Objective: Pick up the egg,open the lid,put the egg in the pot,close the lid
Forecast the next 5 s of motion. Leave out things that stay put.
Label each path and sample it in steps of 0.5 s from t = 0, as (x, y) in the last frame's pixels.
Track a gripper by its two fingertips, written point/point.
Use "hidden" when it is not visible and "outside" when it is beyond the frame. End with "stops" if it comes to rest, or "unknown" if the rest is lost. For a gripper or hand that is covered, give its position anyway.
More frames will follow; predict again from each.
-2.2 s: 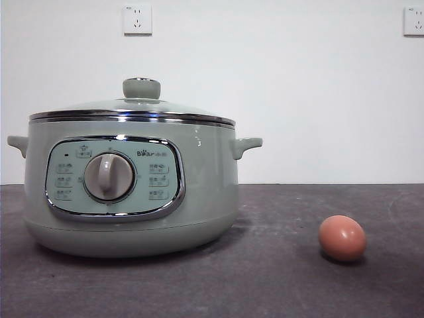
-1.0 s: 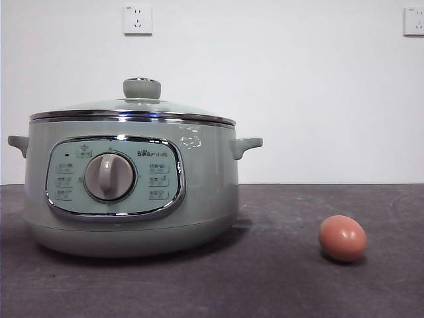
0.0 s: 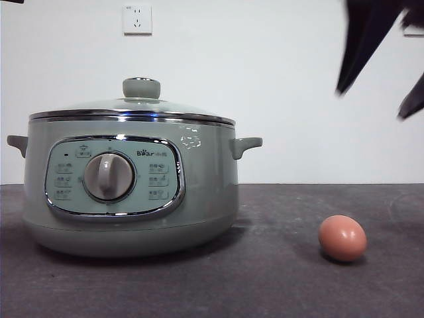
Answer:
brown egg: (343, 238) (340, 238) (347, 209) (366, 157) (386, 104) (390, 106) (376, 94) (289, 31) hidden hidden hidden
glass pot lid with knob: (133, 105) (133, 105) (133, 105) (133, 105) (133, 105) (133, 105) (129, 89) hidden hidden hidden hidden
left gripper: outside outside outside outside (131, 87)/(168, 82) (130, 98)/(164, 94) (125, 80)/(154, 78) outside outside outside outside
right gripper: (339, 94)/(400, 119) (309, 219)/(364, 224) (319, 220)/(367, 219) (336, 168)/(386, 168) (354, 114)/(409, 117) (358, 117)/(413, 119) (345, 103)/(396, 110) (264, 30)/(297, 54) (182, 85)/(213, 102) (115, 175)/(147, 179) (119, 155)/(158, 160)

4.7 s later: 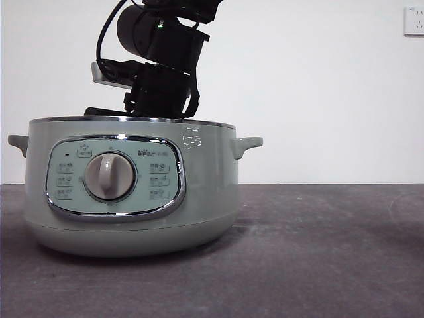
glass pot lid with knob: hidden hidden hidden (130, 44) (126, 82) (130, 99) (132, 105) stops
left gripper: outside outside outside (121, 16)/(157, 21) (121, 67)/(153, 65) (127, 90)/(158, 88) (128, 93)/(164, 90) (104, 50)/(147, 40) outside (52, 50)/(57, 42) (23, 32)/(28, 24)
right gripper: (113, 187)/(150, 190) (123, 135)/(163, 141) outside outside outside outside outside outside outside (355, 73)/(361, 80) (355, 73)/(361, 80)

